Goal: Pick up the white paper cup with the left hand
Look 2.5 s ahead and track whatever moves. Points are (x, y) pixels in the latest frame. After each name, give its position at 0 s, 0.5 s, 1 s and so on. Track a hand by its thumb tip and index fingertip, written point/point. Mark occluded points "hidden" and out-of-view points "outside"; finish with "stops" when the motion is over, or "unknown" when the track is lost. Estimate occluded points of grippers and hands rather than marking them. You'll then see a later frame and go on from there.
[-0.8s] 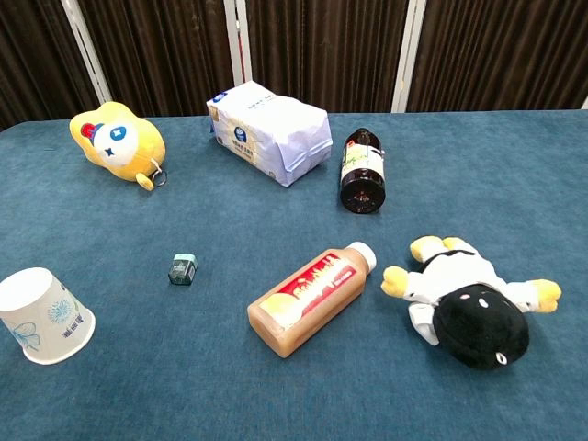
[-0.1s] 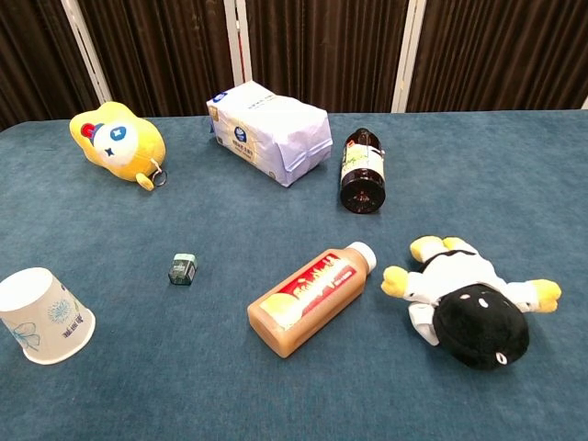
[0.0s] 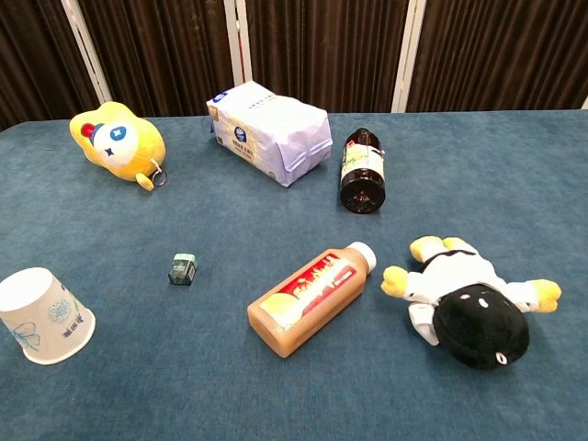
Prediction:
white paper cup: (46, 316) (46, 316) (48, 312) (65, 284) (121, 237) (166, 246)
left robot hand: outside outside (26, 325)/(72, 251) (54, 293)/(81, 244) (112, 245)/(132, 199) (161, 254)/(177, 210)

